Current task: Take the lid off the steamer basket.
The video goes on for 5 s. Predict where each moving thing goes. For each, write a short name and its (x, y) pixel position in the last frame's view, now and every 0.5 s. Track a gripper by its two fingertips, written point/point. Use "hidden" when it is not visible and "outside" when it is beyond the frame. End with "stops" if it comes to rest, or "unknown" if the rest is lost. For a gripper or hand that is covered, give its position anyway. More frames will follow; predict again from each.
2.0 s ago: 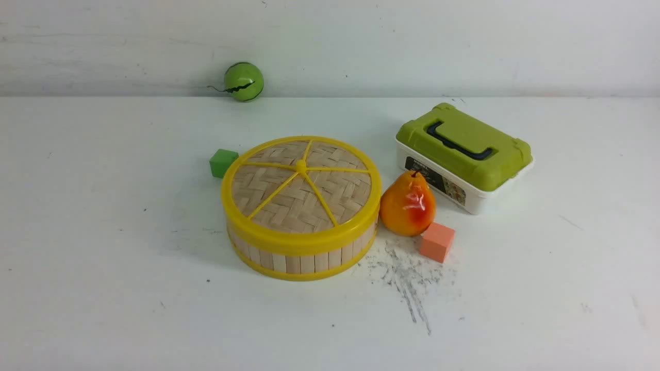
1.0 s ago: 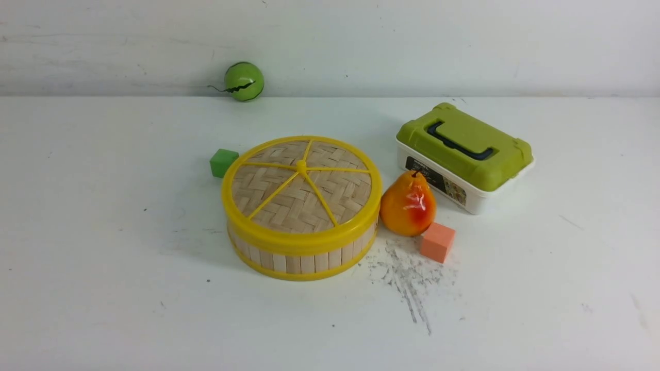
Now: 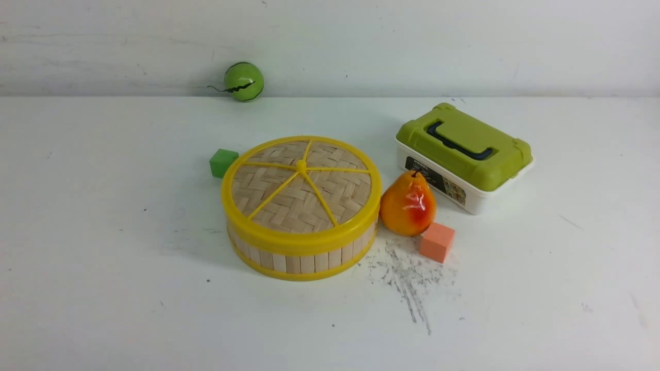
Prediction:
yellow-rimmed woven bamboo steamer lid: (302, 192) (302, 192) (302, 192) (302, 192) (302, 192) (302, 192) (302, 192) (302, 192) (244, 163) (172, 126) (115, 119)
robot's left gripper: outside outside outside (168, 272)/(168, 272) (222, 172)/(222, 172) (273, 130)/(274, 130) (293, 134)/(322, 139) (288, 156)/(316, 162) (298, 164)/(307, 166) (262, 55)/(272, 57) (92, 94)/(103, 93)

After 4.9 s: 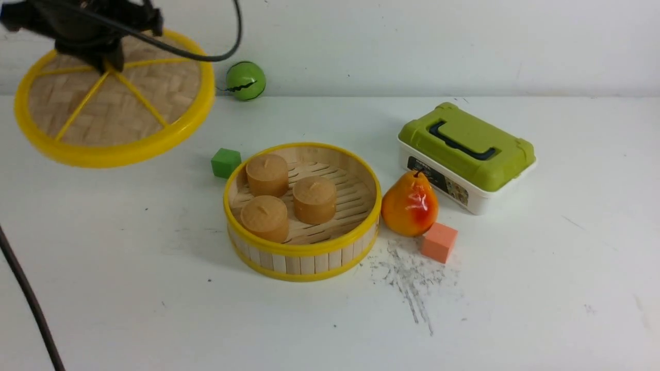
yellow-rimmed woven bamboo steamer lid: (114, 97) (115, 207) (140, 223) stops
robot's left gripper: (103, 64)/(115, 64) (109, 181)/(119, 180) (125, 196)/(146, 192) outside outside outside outside outside outside outside outside

